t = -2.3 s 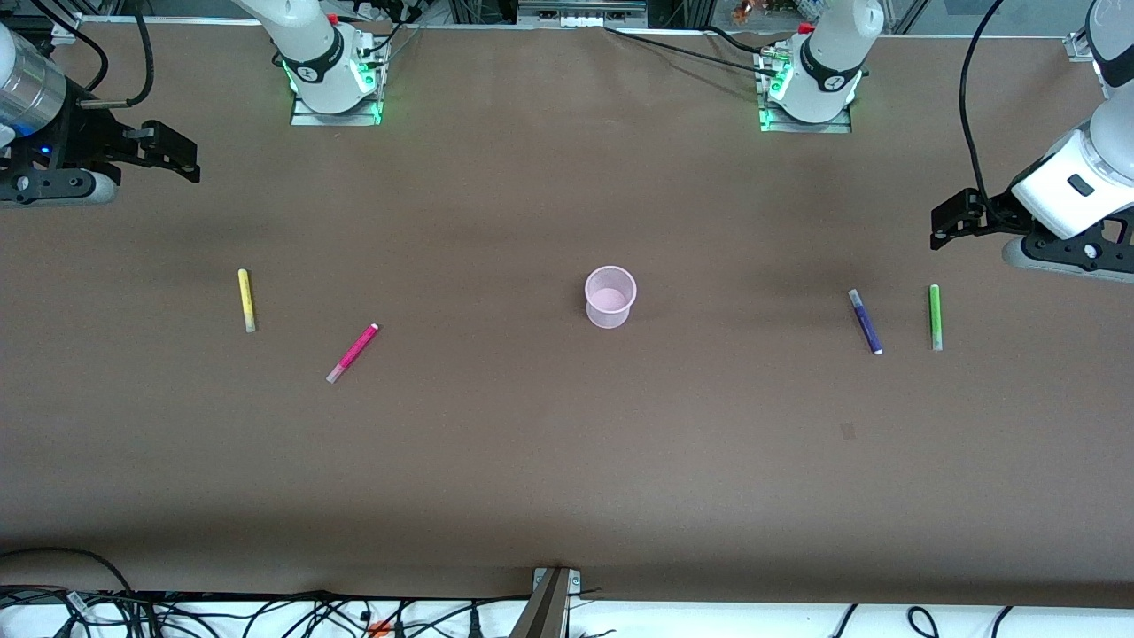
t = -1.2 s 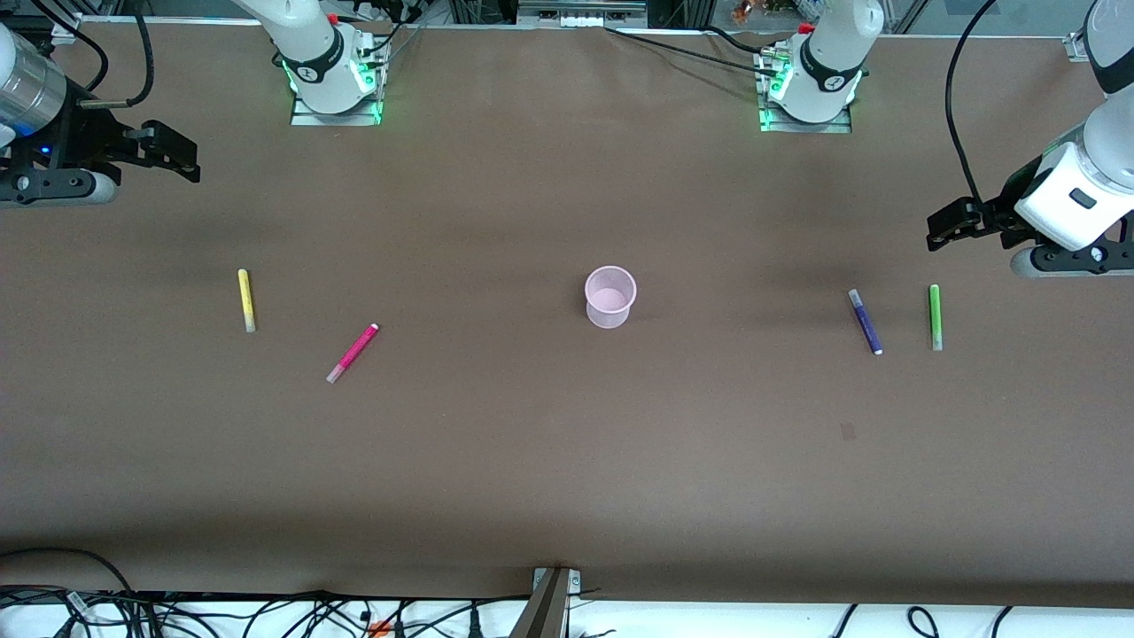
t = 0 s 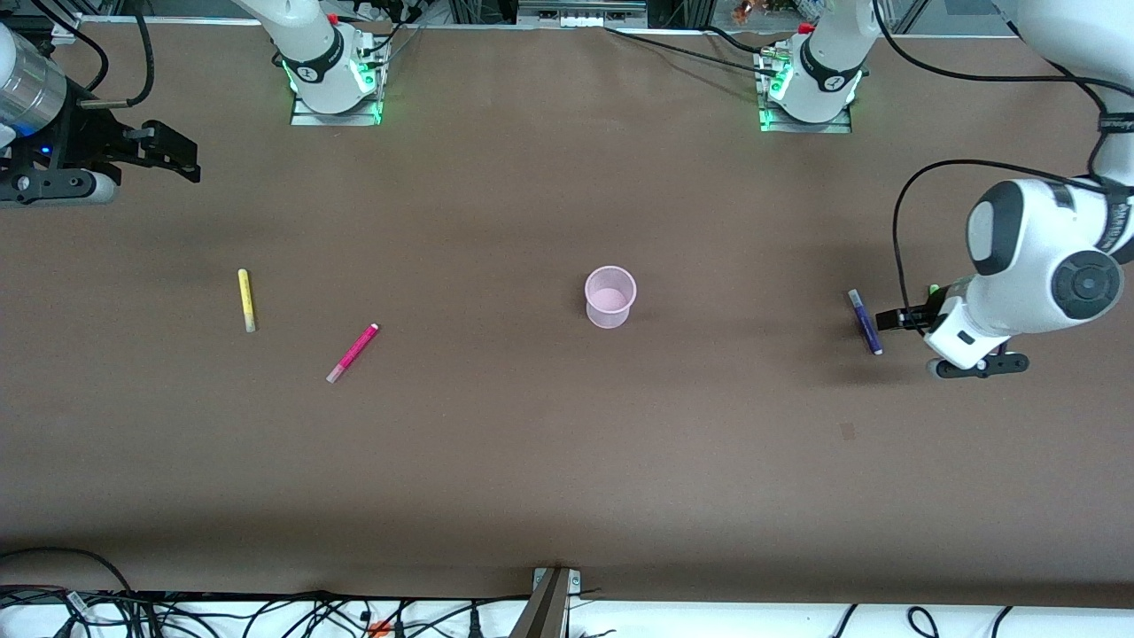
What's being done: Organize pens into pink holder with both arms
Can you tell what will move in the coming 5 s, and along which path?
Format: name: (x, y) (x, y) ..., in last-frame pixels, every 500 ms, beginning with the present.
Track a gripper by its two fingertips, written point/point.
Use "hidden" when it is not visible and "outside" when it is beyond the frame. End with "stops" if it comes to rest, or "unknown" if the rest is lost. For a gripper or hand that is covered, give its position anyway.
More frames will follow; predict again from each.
purple pen: (865, 323) (865, 323) (865, 323) (865, 323) (865, 323) (859, 315) (846, 302) (769, 293) (681, 281) (625, 287) (609, 286)
robot's left gripper: (882, 323)/(934, 318) (856, 332)/(903, 328) (864, 338)/(889, 334) (865, 347)/(885, 344) (868, 348)/(876, 347) (859, 343)/(868, 342) (844, 335)/(853, 337) (758, 320)/(763, 324) (666, 296)/(668, 305) (616, 287)/(616, 298) (588, 280)/(588, 291)

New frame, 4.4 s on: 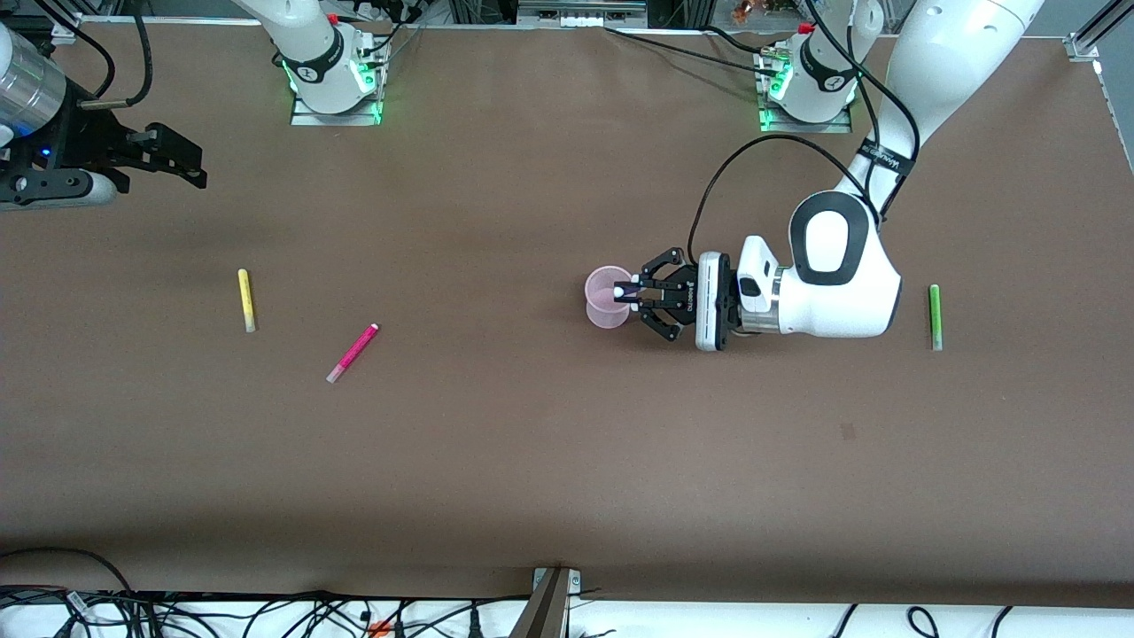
purple pen: (627, 287) (610, 286) (605, 290) stops
pink pen: (353, 353) (353, 353) (353, 353) (353, 353) (353, 353) (353, 353) (353, 353) (353, 353) (353, 353) (368, 343) (396, 324)
robot's left gripper: (616, 287)/(616, 298) (590, 281)/(590, 292) (590, 275)/(589, 292) (589, 239)/(592, 294) (632, 255)/(648, 305) (723, 278)/(758, 316) (834, 312)/(891, 339) (927, 309)/(1002, 329) (967, 286)/(1045, 291) (965, 258)/(1039, 259) (955, 249)/(1028, 250)
robot's right gripper: (130, 186)/(201, 182) (130, 186)/(201, 182) (130, 186)/(201, 182) (150, 204)/(219, 201) (194, 237)/(256, 235) (283, 285)/(330, 292) (342, 315)/(382, 329) (340, 323)/(370, 335) (351, 327)/(374, 338) (362, 333)/(369, 336) (395, 306)/(402, 310)

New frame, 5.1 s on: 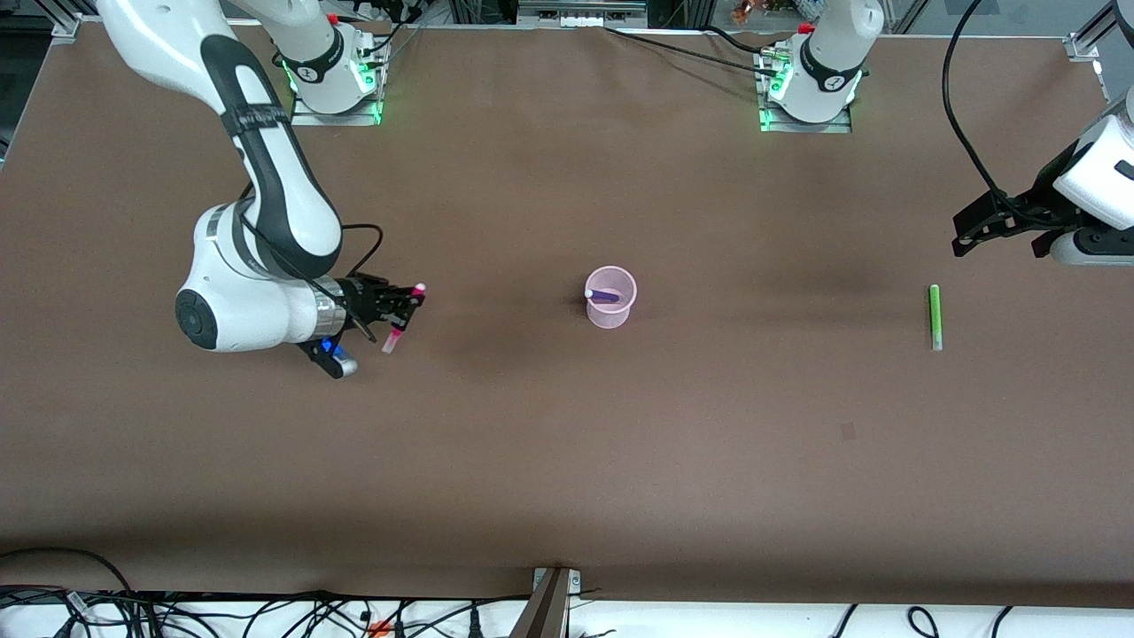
pink pen: (404, 319) (507, 276) (613, 245) (622, 257) (629, 267) (623, 281) (618, 290) stops
robot's right gripper: (416, 292)/(422, 298) (518, 252)/(523, 260) (630, 225)/(634, 233) (640, 243)/(643, 252) (647, 249)/(650, 257) (639, 260)/(643, 271) (620, 258)/(639, 296) (533, 267)/(565, 302) (391, 232)/(435, 257) (266, 193)/(325, 203) (171, 198)/(236, 194)

